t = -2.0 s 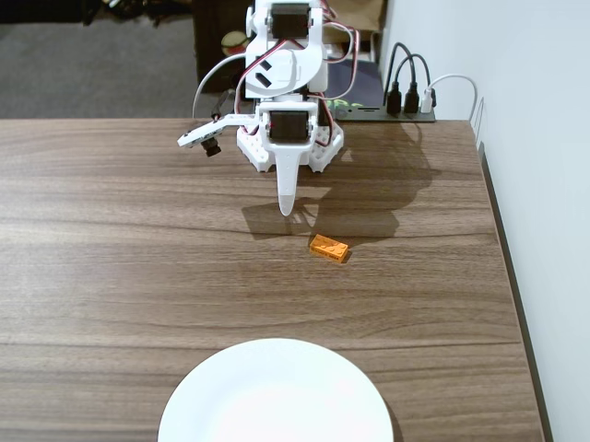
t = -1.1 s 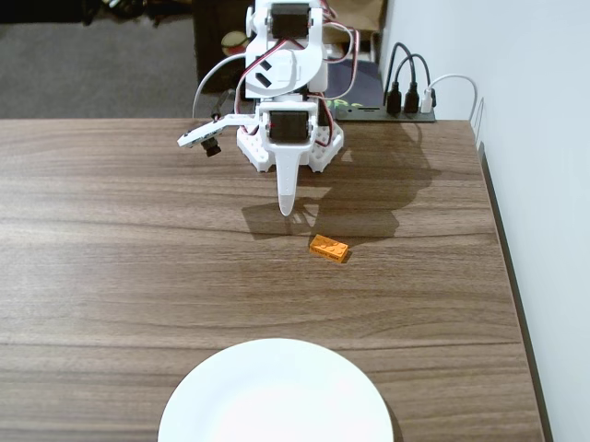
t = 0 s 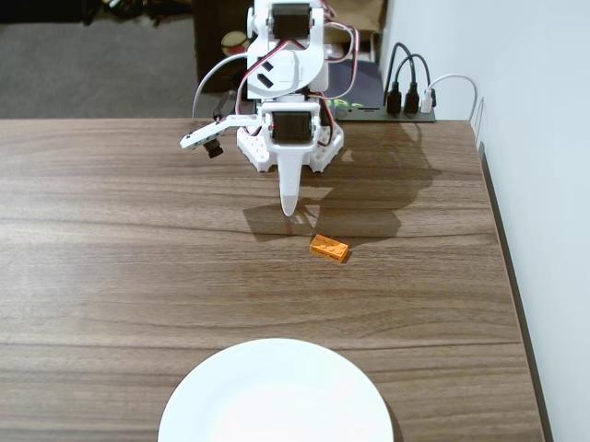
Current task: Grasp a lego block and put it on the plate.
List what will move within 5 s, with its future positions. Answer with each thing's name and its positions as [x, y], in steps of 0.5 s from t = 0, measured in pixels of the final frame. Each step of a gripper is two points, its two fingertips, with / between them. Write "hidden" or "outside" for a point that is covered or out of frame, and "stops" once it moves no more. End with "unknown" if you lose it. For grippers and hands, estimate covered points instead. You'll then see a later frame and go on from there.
gripper: [288, 214]/[288, 214] [290, 227]/[290, 227] [302, 227]/[302, 227] [317, 229]/[317, 230] [324, 227]/[324, 228] [324, 227]/[324, 227] [327, 232]/[315, 243] [329, 238]/[317, 249] [327, 240]/[315, 252] [330, 246]/[318, 258] [331, 247]/[325, 253]

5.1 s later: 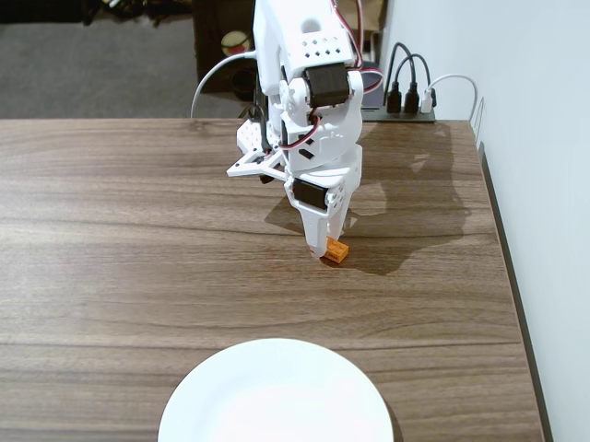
orange lego brick: [329, 249] [320, 258] [310, 267] [298, 281] [278, 319] [260, 371] [266, 384] [273, 396] stops
gripper: [331, 247]/[325, 253] [326, 248]/[320, 253] [315, 258]/[312, 263] [289, 285]/[289, 285] [275, 327]/[274, 327] [262, 373]/[259, 377] [273, 380]/[268, 385] [275, 381]/[259, 398] [277, 336]/[271, 342] [283, 280]/[283, 280] [292, 252]/[292, 252]

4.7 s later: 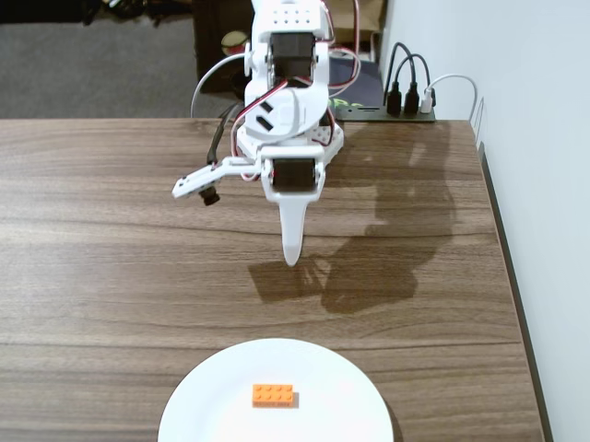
gripper: [291, 265]/[291, 265] [295, 246]/[295, 246] [292, 230]/[292, 230] [289, 215]/[289, 215] stops

